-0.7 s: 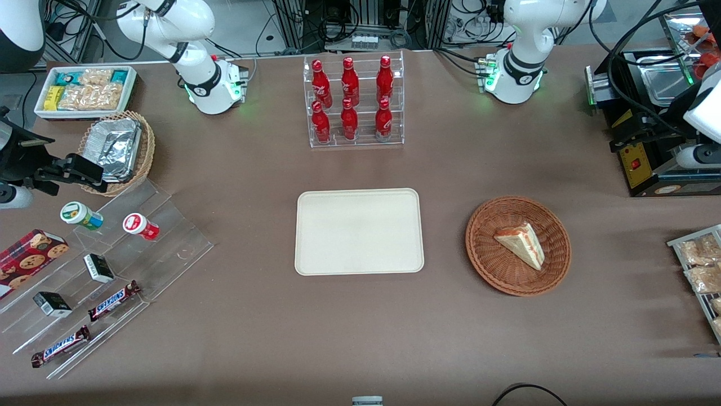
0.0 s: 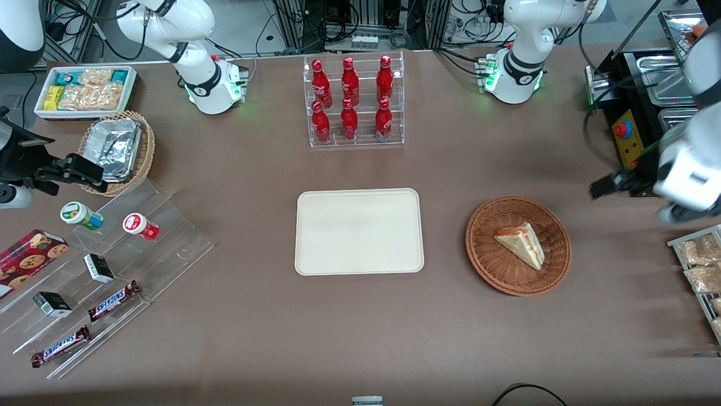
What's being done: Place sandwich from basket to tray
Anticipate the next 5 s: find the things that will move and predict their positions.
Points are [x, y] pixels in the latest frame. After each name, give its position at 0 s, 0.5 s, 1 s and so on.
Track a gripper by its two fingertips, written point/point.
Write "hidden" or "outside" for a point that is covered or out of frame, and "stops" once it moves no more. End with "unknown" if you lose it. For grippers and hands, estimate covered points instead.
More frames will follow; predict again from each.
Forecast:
triangular sandwich: [522, 245] [522, 245] [522, 245] [522, 245] [522, 245] [521, 246] [518, 242] [510, 233] [445, 231] [381, 234] [376, 235]
gripper: [592, 196]/[633, 184] [554, 243]/[577, 217] [527, 255]/[544, 229] [517, 255]/[536, 230] [515, 250]/[534, 227] [514, 249]/[530, 230] [525, 246]/[530, 239] [513, 228]/[517, 224] [433, 208]/[438, 206] [374, 214]/[380, 213] [367, 225]/[372, 225]

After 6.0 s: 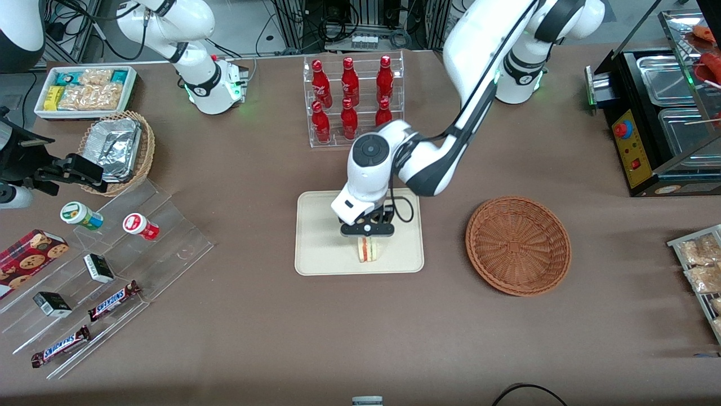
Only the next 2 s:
gripper: [352, 226]/[376, 226] [388, 196]/[426, 190] [491, 182]/[532, 173] [582, 174]/[626, 170] [600, 174]/[644, 171]

